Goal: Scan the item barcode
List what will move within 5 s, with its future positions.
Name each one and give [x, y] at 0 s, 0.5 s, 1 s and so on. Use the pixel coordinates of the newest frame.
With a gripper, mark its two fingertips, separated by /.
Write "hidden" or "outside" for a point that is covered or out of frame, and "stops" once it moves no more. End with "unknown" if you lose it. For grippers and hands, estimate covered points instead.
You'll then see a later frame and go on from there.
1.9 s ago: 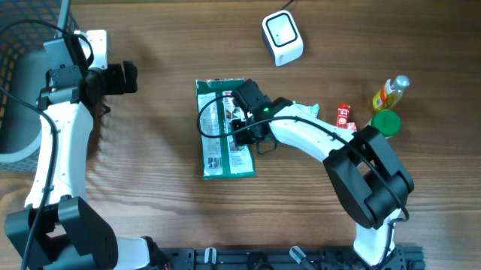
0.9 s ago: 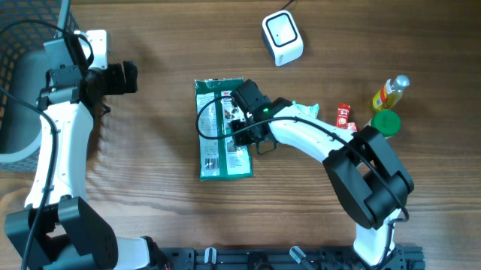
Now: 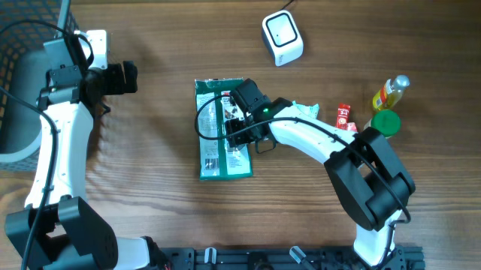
robot's left gripper: [97, 73]/[135, 71] [97, 73]/[135, 71] [97, 73]/[135, 71] [98, 73]/[135, 71] [97, 73]/[135, 71] [97, 73]/[135, 71] [108, 78]/[143, 71] [153, 93]/[166, 82] [171, 105]/[193, 92] [202, 126]/[205, 124] [202, 128]/[204, 127]

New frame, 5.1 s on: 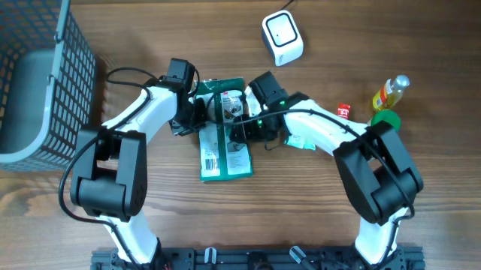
green and white 3M packet: [224, 129] [220, 132] [219, 132] [219, 125] [235, 66] [252, 26] [270, 17] [262, 19] [267, 56] [252, 119] [247, 132]
robot's left gripper: [202, 128]/[204, 127] [202, 127]/[204, 126] [203, 127]/[203, 127] [167, 102]/[195, 88] [157, 97]/[185, 81] stops
robot's right gripper: [231, 138]/[247, 136] [228, 144]/[234, 144] [225, 145]/[227, 145] [227, 137]/[227, 137] [248, 84]/[248, 83] [271, 6]/[271, 6] [271, 8]/[271, 8] [264, 32]/[264, 31] [281, 58]/[281, 57] [257, 126]/[270, 122] [254, 100]/[290, 90]

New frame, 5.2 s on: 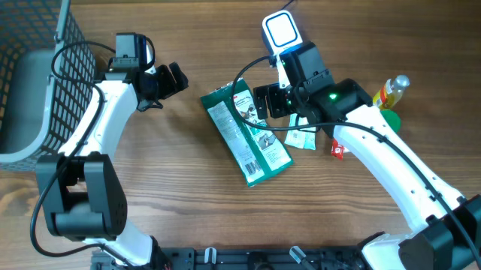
robot's left gripper: [157, 97]/[185, 81] [157, 97]/[185, 81] [157, 97]/[185, 81] [157, 98]/[185, 81] [157, 98]/[185, 81] [157, 98]/[185, 81] [157, 98]/[185, 81] [157, 98]/[185, 81] [153, 91]/[183, 74] [77, 119]/[121, 100] [105, 152]/[142, 142]
robot's right gripper: [255, 99]/[291, 90] [256, 99]/[292, 89] [268, 65]/[311, 51] [356, 117]/[409, 104] [346, 138]/[395, 126] [332, 145]/[373, 134] stops

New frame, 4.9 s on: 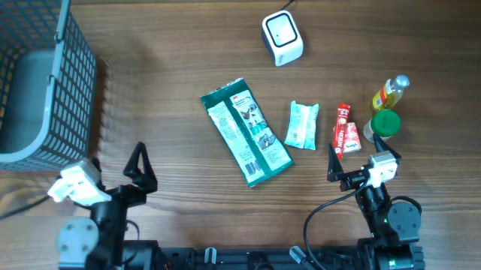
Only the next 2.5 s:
robot's left gripper: [101, 157]/[139, 144] [106, 132]/[141, 132] [125, 141]/[159, 137] [134, 142]/[173, 145] stops

